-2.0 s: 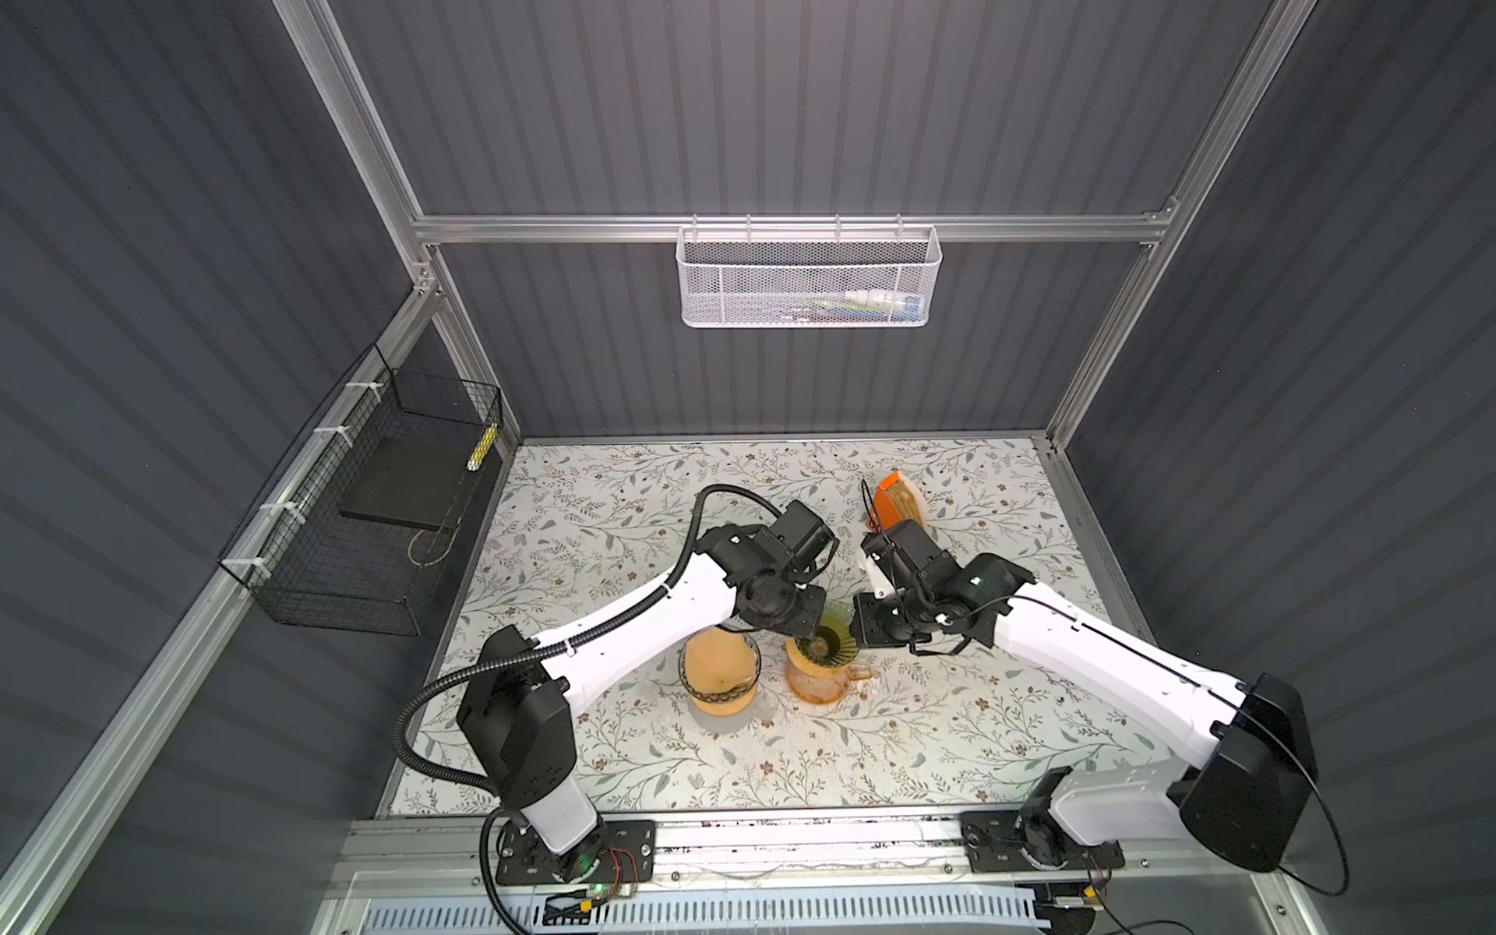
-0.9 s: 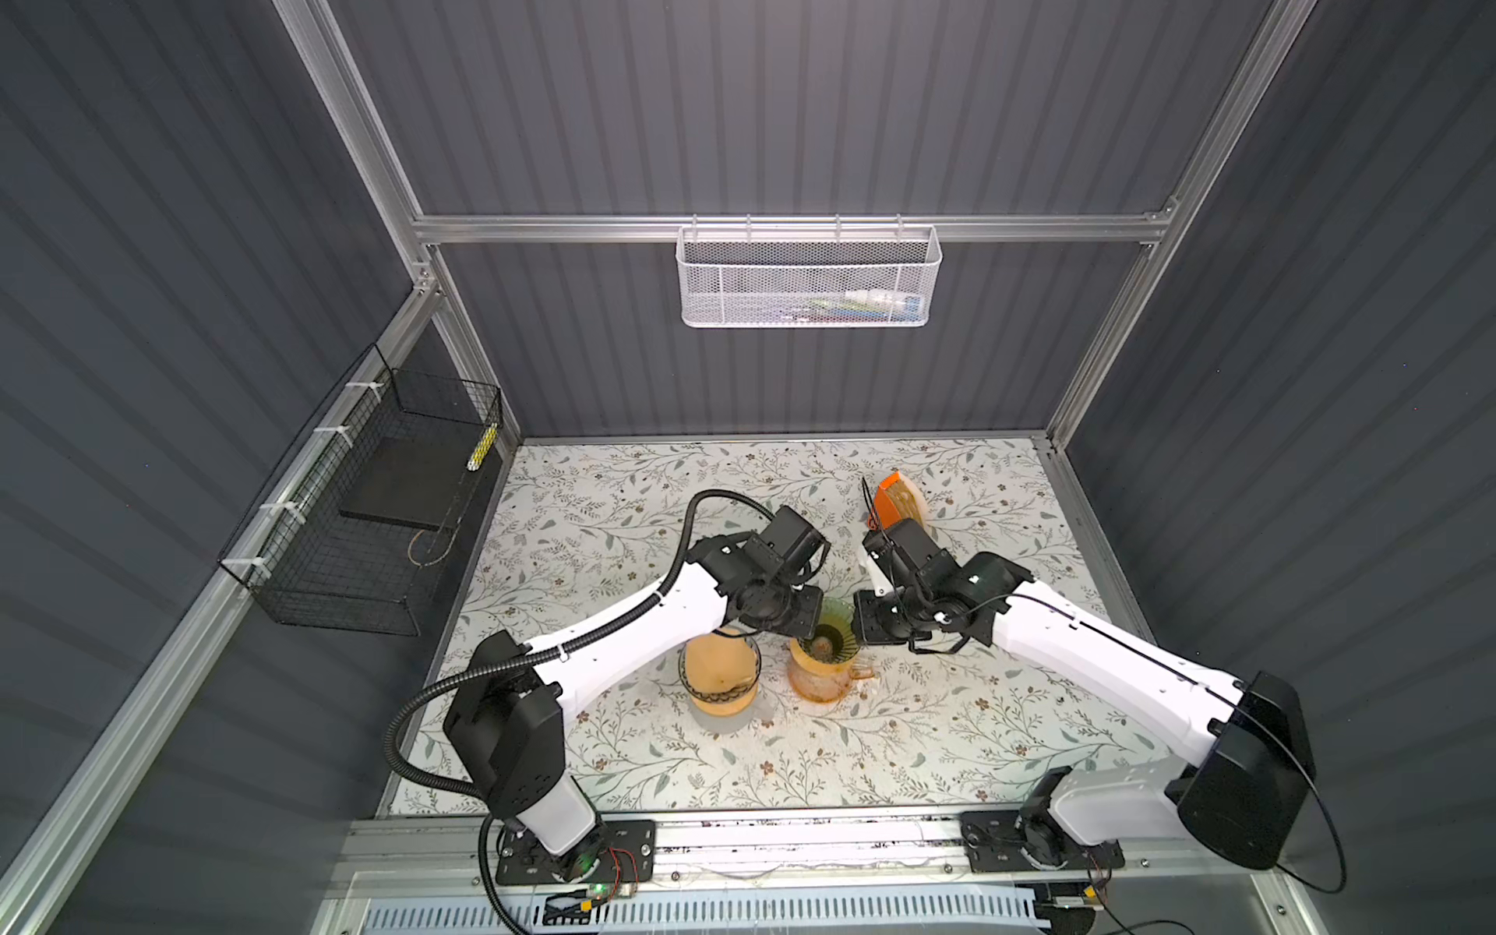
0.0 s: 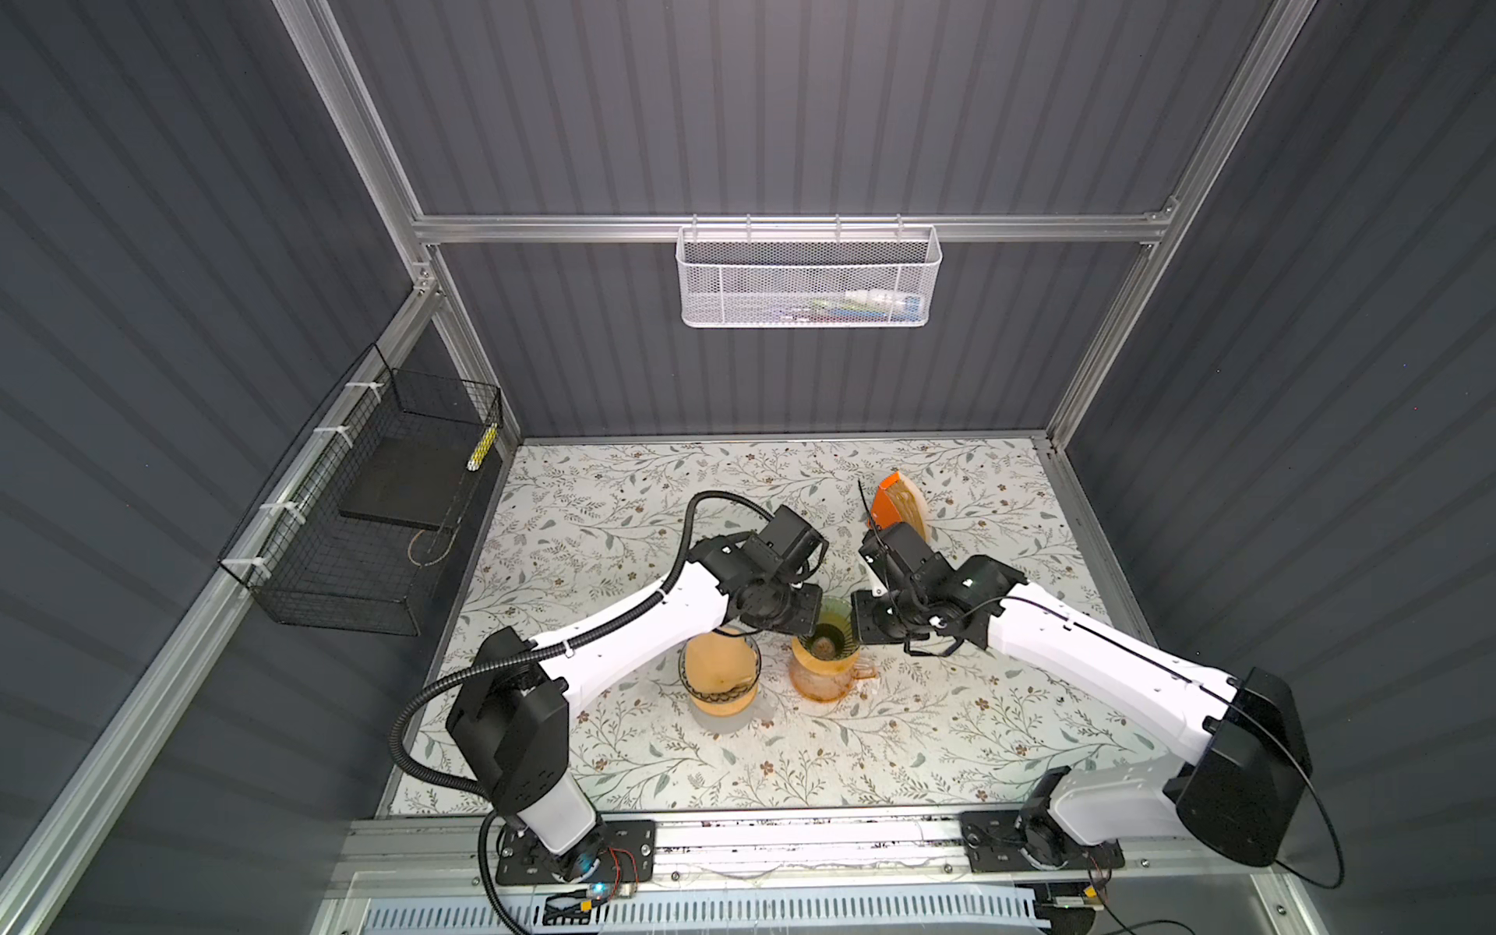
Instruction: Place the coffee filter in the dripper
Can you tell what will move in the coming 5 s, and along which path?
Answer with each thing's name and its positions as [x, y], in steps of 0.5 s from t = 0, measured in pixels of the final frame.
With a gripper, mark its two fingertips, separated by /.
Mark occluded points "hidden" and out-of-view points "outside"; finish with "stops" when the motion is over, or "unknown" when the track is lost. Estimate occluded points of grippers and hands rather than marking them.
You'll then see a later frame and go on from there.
robot's left gripper: [806, 618]/[808, 619] [806, 617]/[808, 618] [806, 617]/[808, 618] [801, 617]/[810, 620] [796, 612]/[809, 615] [800, 601]/[813, 605] [797, 574]/[810, 577] [793, 570]/[802, 572] [798, 611]/[802, 611] stops
robot's right gripper: [855, 627]/[856, 627] [855, 626]/[856, 626] [856, 627]/[856, 627] [857, 629]/[861, 628] [856, 625]/[868, 624] [857, 621]/[869, 620] [868, 605]/[880, 604] [879, 597]/[886, 597] [870, 630]/[874, 630] stops

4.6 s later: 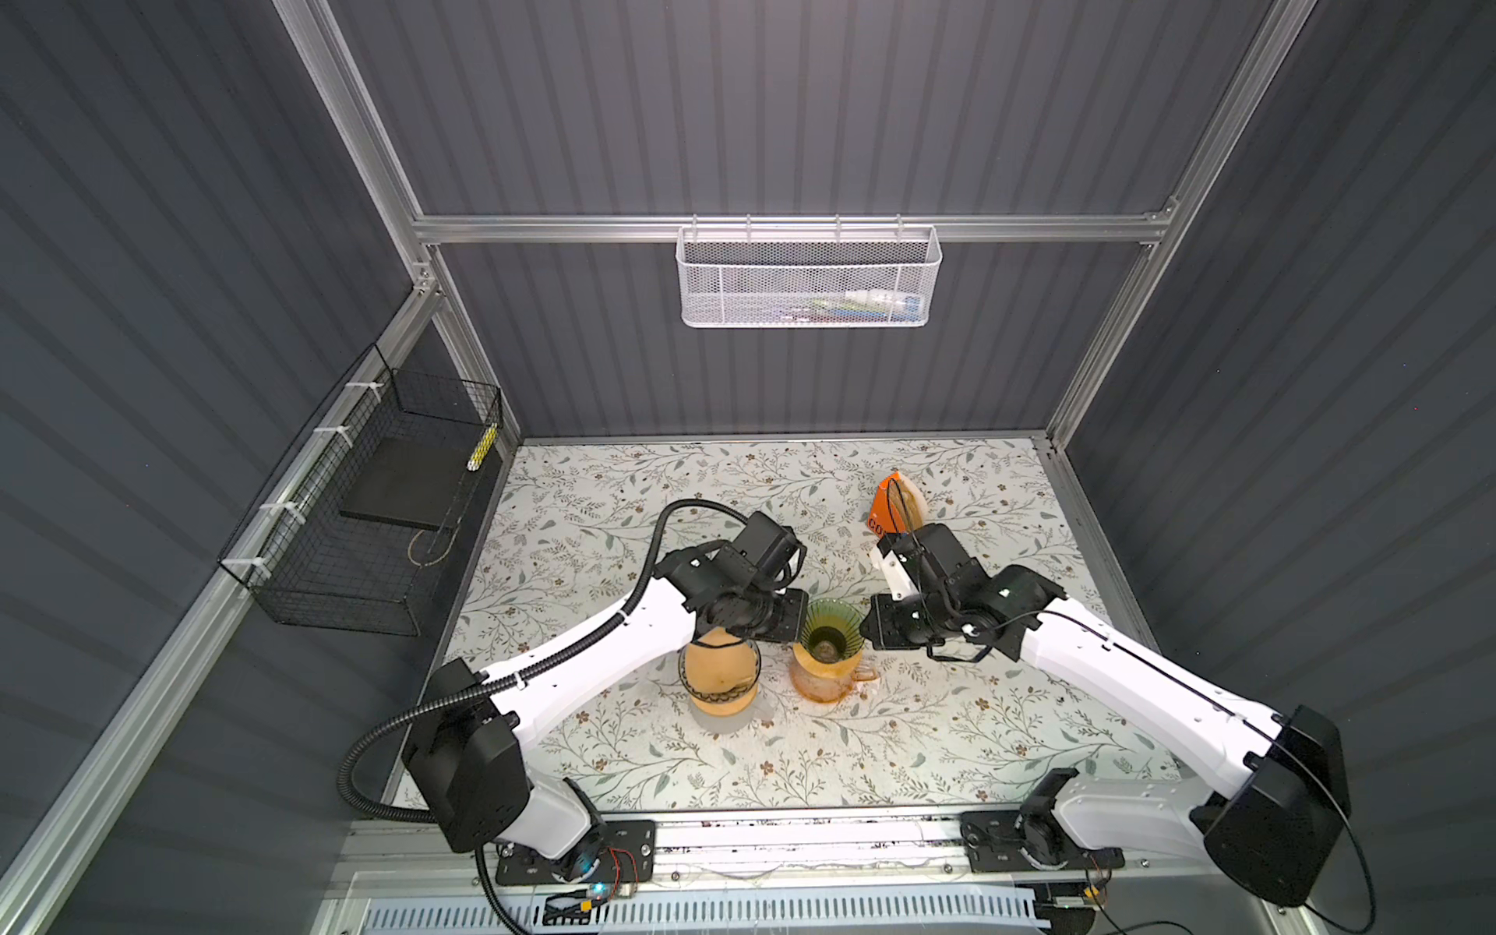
robot's left gripper: [797, 622]/[800, 622] [799, 621]/[801, 621] [798, 611]/[801, 612] [803, 564]/[808, 565] [795, 530]/[800, 530] [779, 545]/[785, 544] [772, 536]/[776, 535] stops
robot's right gripper: [862, 631]/[864, 631] [861, 631]/[863, 631] [860, 624]/[863, 624] [885, 582]/[888, 582] [928, 552]/[932, 552] [924, 549]/[934, 550] [913, 547]/[922, 549] stops

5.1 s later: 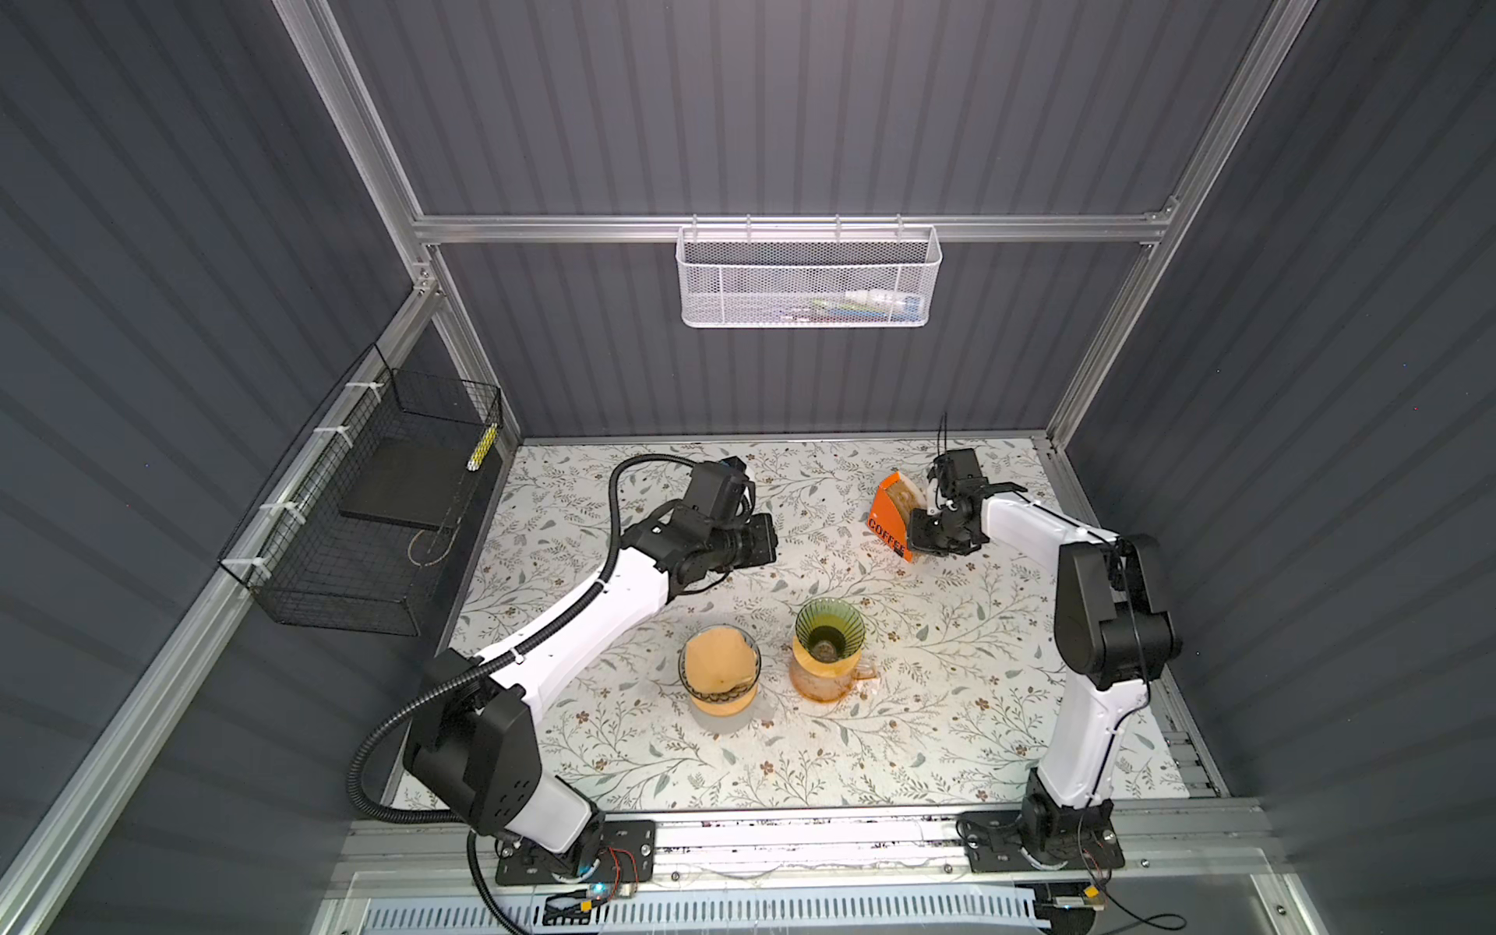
brown paper coffee filter: [909, 512] [909, 512] [909, 514] [907, 521] [901, 527] [894, 532] [869, 560] [831, 607] [817, 622] [822, 619] [831, 619]
robot's left gripper: [770, 536]/[774, 535] [769, 541]/[773, 540] [768, 539]/[772, 538] [766, 537]/[770, 537] [763, 542]/[767, 542] [755, 553]/[759, 552] [743, 572]/[748, 572] [737, 579]/[742, 579] [738, 579]/[742, 579] [760, 584]/[765, 584] [798, 590]/[803, 591]
robot's right gripper: [914, 545]/[914, 545] [917, 545]/[917, 545] [920, 553]/[920, 553] [920, 560]/[920, 560] [920, 566]/[920, 566] [908, 578]/[908, 578] [873, 595]/[873, 595] [848, 647]/[848, 647] stops

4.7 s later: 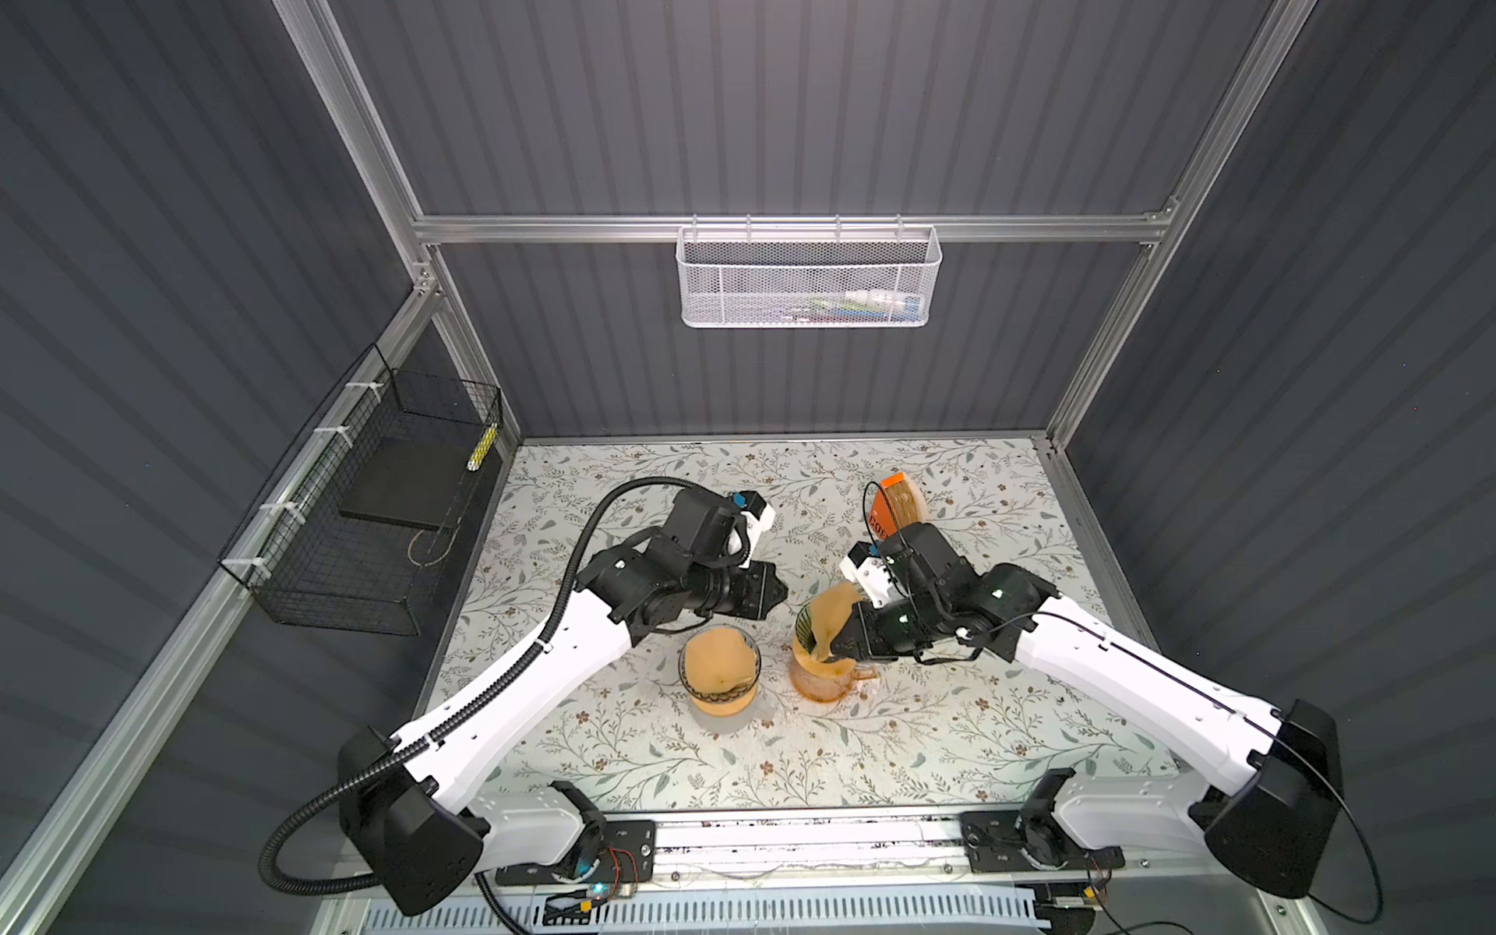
robot's left gripper: [779, 588]/[784, 589] [811, 595]/[816, 596] [818, 596]/[821, 596] [813, 596]/[817, 597] [813, 595]/[816, 596] [812, 595]/[815, 596] [811, 597]/[814, 598] [806, 601]/[809, 601] stops
robot's right gripper: [833, 649]/[833, 649] [838, 649]/[838, 649] [838, 649]/[838, 649] [838, 648]/[847, 649] [855, 633]/[858, 633] [851, 616]/[851, 616] [852, 631]/[852, 631] stops

